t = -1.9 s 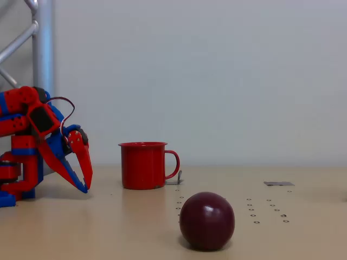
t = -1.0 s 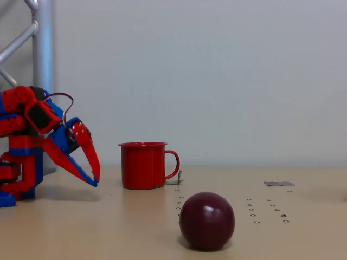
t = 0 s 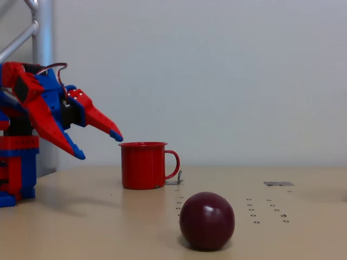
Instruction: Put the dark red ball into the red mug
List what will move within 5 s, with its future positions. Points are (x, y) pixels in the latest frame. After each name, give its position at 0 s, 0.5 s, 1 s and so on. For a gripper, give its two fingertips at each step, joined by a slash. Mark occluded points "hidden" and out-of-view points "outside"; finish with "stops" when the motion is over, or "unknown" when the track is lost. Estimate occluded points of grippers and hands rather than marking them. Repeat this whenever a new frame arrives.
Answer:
dark red ball: (207, 221) (207, 221) (207, 221) (207, 221) (207, 221) (211, 220) (211, 220) (209, 221) (212, 222) (224, 226) (234, 229)
gripper: (88, 161)/(123, 145) (112, 177)/(159, 159) (158, 171)/(197, 152) (169, 172)/(208, 154) (176, 203)/(214, 183) (184, 218)/(221, 197) (189, 224)/(227, 203) (192, 234)/(232, 210) (195, 237)/(235, 213) (196, 244)/(230, 223) (201, 240)/(236, 219)

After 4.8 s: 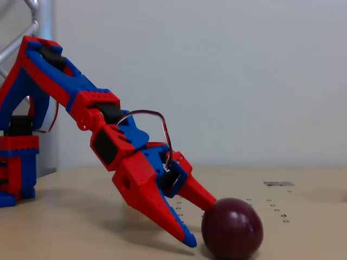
dark red ball: (232, 229) (237, 229) (242, 229) (242, 229) (242, 229) (242, 229) (241, 229) (240, 228) (238, 228) (229, 221) (217, 195)
gripper: (197, 247)/(227, 228) (206, 230)/(244, 208) (220, 222)/(257, 199) (219, 227)/(257, 204) (227, 234)/(266, 208) (233, 241)/(272, 214) (236, 247)/(274, 220) (238, 254)/(271, 228) (235, 256)/(267, 232) (222, 250)/(255, 227) (209, 223)/(241, 204)

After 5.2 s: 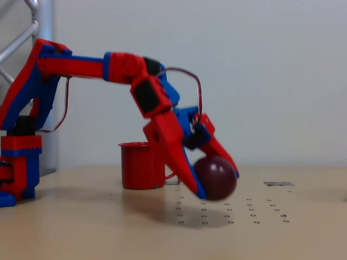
dark red ball: (214, 178) (199, 132) (165, 115) (140, 120) (135, 124) (142, 125) (149, 126) (135, 133) hidden hidden hidden
gripper: (207, 199)/(239, 182) (193, 149)/(223, 136) (159, 128)/(187, 117) (133, 134)/(158, 123) (117, 149)/(140, 139) (132, 136)/(149, 123) (151, 138)/(160, 126) (134, 146)/(145, 136) (136, 142)/(146, 131) (153, 121)/(159, 113) (134, 109)/(134, 109)

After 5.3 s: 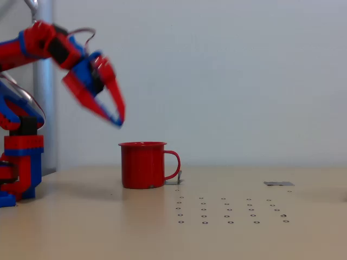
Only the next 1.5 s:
gripper: (124, 126)/(124, 126) (98, 168)/(98, 168) (80, 196)/(80, 196) (80, 198)/(80, 198)

